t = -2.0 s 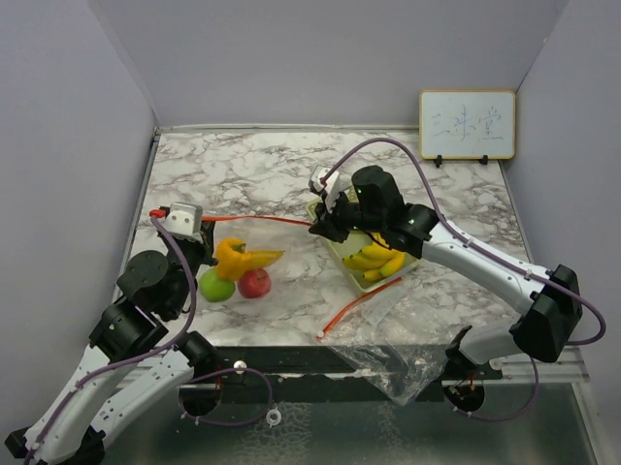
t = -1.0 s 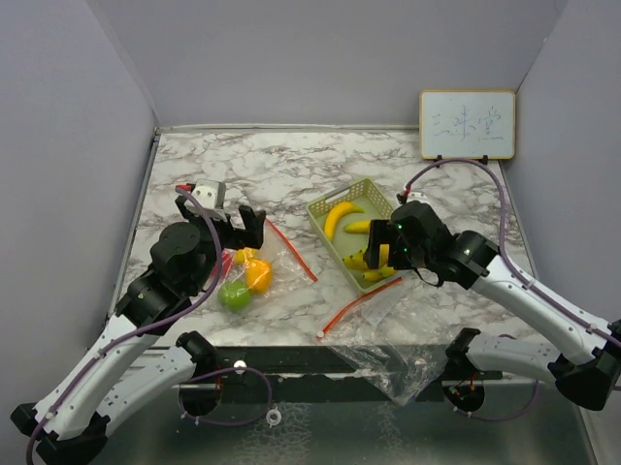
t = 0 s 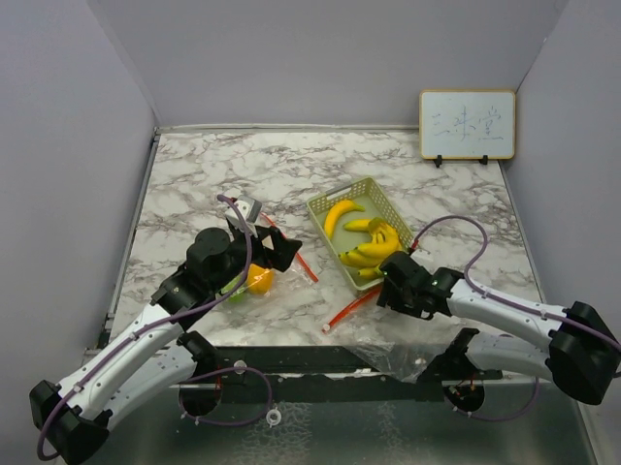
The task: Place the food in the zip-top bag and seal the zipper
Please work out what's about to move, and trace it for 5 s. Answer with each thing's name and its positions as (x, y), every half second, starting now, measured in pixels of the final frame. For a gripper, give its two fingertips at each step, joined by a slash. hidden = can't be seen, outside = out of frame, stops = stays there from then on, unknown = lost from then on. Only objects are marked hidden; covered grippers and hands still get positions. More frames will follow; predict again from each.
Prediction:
clear zip-top bag with red zipper: (386, 332) (382, 301) (374, 258) (369, 248) (362, 247) (351, 242) (327, 224) (287, 202) (273, 208) (284, 204) (285, 204)
bunch of bananas: (374, 251) (374, 251) (374, 251) (374, 251) (374, 251) (374, 251) (373, 251) (372, 251) (372, 253) (375, 258) (380, 264)
robot's left gripper: (273, 230)/(301, 241) (278, 235)/(302, 246) (302, 247)/(320, 257) (311, 244)/(324, 256) (304, 251)/(314, 267) (311, 251)/(321, 261) (304, 235)/(304, 235) (238, 216)/(238, 216) (240, 218)/(240, 218) (256, 210)/(256, 210) (257, 211)/(257, 211)
robot's right gripper: (380, 300)/(399, 307) (383, 280)/(383, 280) (376, 252)/(376, 252) (370, 248)/(370, 248) (361, 243)/(361, 243) (351, 240)/(351, 240) (347, 230)/(347, 230) (330, 215)/(358, 207) (345, 221)/(379, 215) (367, 253)/(401, 259) (389, 258)/(397, 260)

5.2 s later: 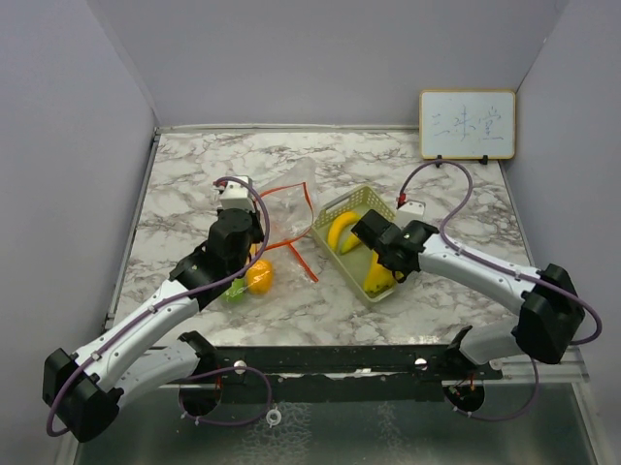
clear zip-top bag with red zipper: (286, 204) (290, 204) (295, 204) (282, 193) (254, 190) (240, 193) (236, 191) (236, 183) (249, 182) (262, 182) (271, 182)
bunch of bananas: (382, 266) (353, 249) (316, 231) (307, 232) (302, 228) (294, 221) (288, 216) (290, 213) (293, 205) (296, 196) (305, 202)
robot's left gripper: (257, 211)/(257, 211) (265, 207)/(265, 207) (270, 208)/(270, 208) (271, 204)/(271, 204) (274, 202)/(274, 202) (295, 215)/(295, 215) (295, 230)/(295, 230) (293, 222)/(293, 222) (303, 235)/(303, 235) (313, 233)/(313, 233) (322, 227)/(322, 227)
robot's right gripper: (393, 255)/(400, 257) (368, 225)/(376, 224) (327, 226)/(332, 225) (318, 230)/(324, 230) (311, 225)/(319, 226) (300, 212)/(308, 212) (291, 220)/(297, 219) (294, 212)/(298, 209) (296, 196)/(299, 193) (303, 185)/(306, 185) (307, 187)/(313, 188)

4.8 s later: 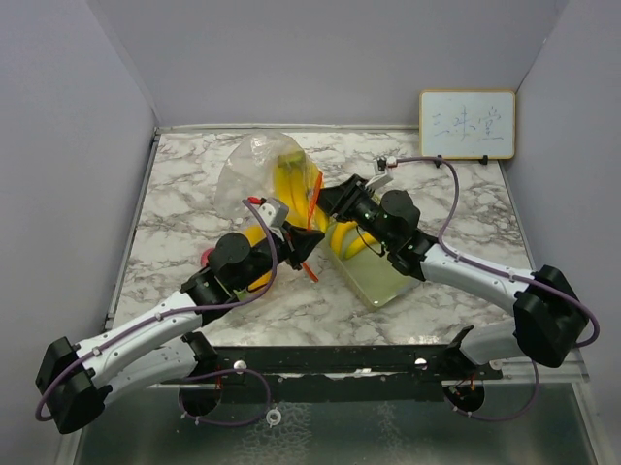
clear zip-top bag with red zipper: (269, 181) (273, 183) (277, 188) (284, 202) (285, 193) (296, 158) (303, 142) (297, 150) (294, 170) (289, 170) (286, 170)
bunch of bananas: (298, 192) (313, 214) (324, 229) (323, 226) (324, 216) (338, 185) (346, 178) (341, 188) (332, 193) (327, 193) (326, 193)
robot's left gripper: (325, 235)/(325, 235) (324, 231)/(324, 231) (319, 242)/(319, 242) (334, 257)/(336, 259) (317, 247)/(335, 272) (281, 243)/(299, 274) (277, 227)/(306, 252) (276, 183)/(311, 203) (303, 195)/(330, 231) (313, 206)/(334, 239) (321, 216)/(321, 216)
robot's right gripper: (309, 191)/(314, 192) (316, 202)/(323, 203) (335, 229)/(343, 229) (328, 228)/(335, 227) (332, 212)/(339, 210) (350, 182)/(356, 180) (364, 168)/(368, 167) (352, 185)/(354, 186) (345, 189)/(346, 191) (338, 192)/(340, 195) (338, 193)/(340, 195)

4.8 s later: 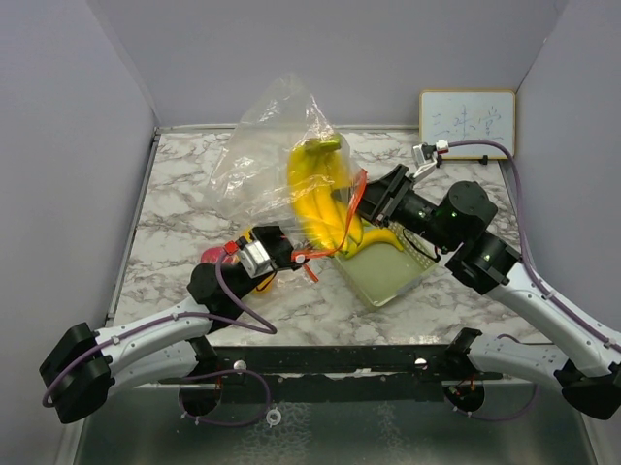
clear zip-top bag with red zipper: (284, 171) (289, 167) (280, 193) (275, 230) (285, 264) (303, 259) (291, 272) (294, 272) (305, 272) (302, 275) (296, 277)
bunch of bananas: (323, 193) (330, 193) (307, 205) (286, 237) (285, 277) (304, 268) (289, 283) (290, 283) (303, 280) (298, 283) (292, 290)
single yellow banana: (372, 240) (372, 240) (372, 240) (372, 240) (372, 240) (372, 241) (372, 242) (375, 245) (375, 232) (348, 224) (321, 220)
orange bell pepper: (258, 277) (258, 277) (258, 277) (258, 277) hidden hidden (248, 258) hidden (248, 258) stops
robot's left gripper: (318, 213)/(327, 224) (318, 218)/(318, 218) (336, 244)/(336, 244) (294, 239)/(294, 239) (299, 233)/(299, 233) (304, 279)/(304, 279) (282, 265)/(282, 265) (295, 261)/(295, 261) (304, 266)/(304, 266) (295, 275)/(295, 275) (296, 269)/(296, 269)
robot's right gripper: (334, 194)/(336, 196) (343, 190)/(345, 193) (328, 182)/(330, 186) (322, 207)/(341, 212) (351, 228)/(381, 231) (354, 235)/(384, 239) (366, 236)/(387, 243) (370, 238)/(376, 241) (376, 228)/(383, 229) (330, 230)/(335, 225) (309, 224)/(313, 217)

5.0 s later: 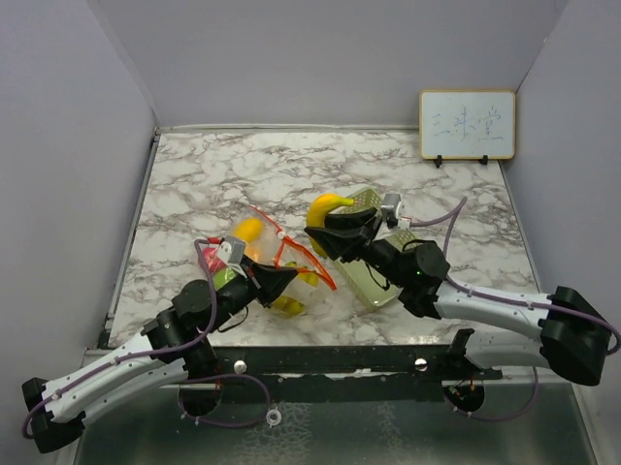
clear zip-top bag with red zipper: (296, 277) (288, 279) (285, 280) (285, 280) (283, 279) stops
bunch of bananas: (292, 290) (287, 290) (285, 291) (284, 291) (281, 291) (280, 291) (279, 292) (278, 292) (279, 292) (280, 293) (276, 297)
single yellow banana: (321, 220) (289, 230) (275, 234) (324, 226) (356, 230) (356, 240) (356, 243) (359, 244) (335, 240) (300, 233) (280, 247)
robot's left gripper: (296, 269)/(296, 269) (286, 272)/(286, 272) (284, 275)/(284, 275) (280, 271)/(280, 271) (278, 271)/(278, 271) (275, 268)/(275, 268) (274, 270)/(274, 270) (273, 270)/(273, 270) (275, 271)/(275, 271) stops
robot's right gripper: (310, 224)/(314, 217) (276, 232)/(282, 225) (263, 238)/(270, 232) (268, 239)/(280, 228) (277, 230)/(293, 221) (346, 216)/(367, 216) (351, 216)/(369, 217) (363, 220)/(364, 220) (355, 194)/(359, 193) (304, 209)/(310, 207) (272, 238)/(278, 234)

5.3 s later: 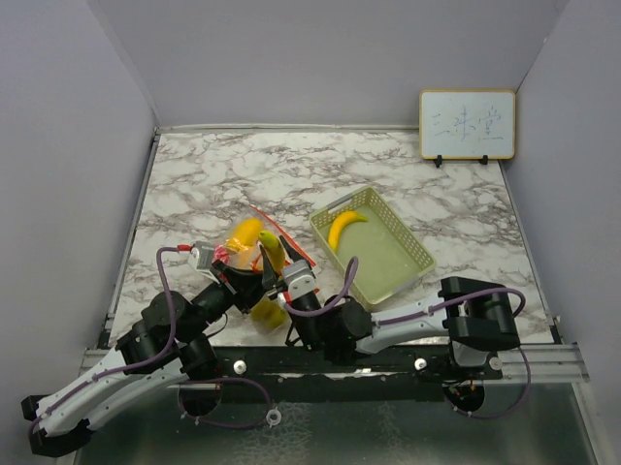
clear zip-top bag with red zipper: (276, 285) (278, 283) (279, 284) (291, 286) (297, 282) (297, 270) (297, 261) (299, 257) (302, 254) (298, 255) (296, 256)
bunch of bananas: (273, 300) (275, 297) (277, 295) (285, 296) (294, 293) (295, 278) (297, 266) (300, 263) (303, 259) (300, 260) (298, 261)
single yellow banana: (273, 254) (287, 260) (312, 287) (307, 307) stops
robot's left gripper: (277, 272)/(277, 272) (277, 272)/(277, 272) (277, 271)/(277, 271) (292, 275)/(292, 275) (303, 284)/(303, 284) (314, 296)/(314, 296) (261, 264)/(261, 264) (249, 259)/(254, 259) (225, 242)/(256, 247) (255, 235)/(285, 244) (252, 227)/(273, 232)
robot's right gripper: (263, 244)/(277, 238) (270, 248)/(295, 233) (316, 228)/(340, 217) (320, 226)/(351, 220) (311, 270)/(325, 243) (299, 260)/(299, 260) (297, 226)/(297, 226) (293, 219)/(293, 219) (287, 220)/(287, 220) (279, 223)/(279, 223) (280, 226)/(280, 226)

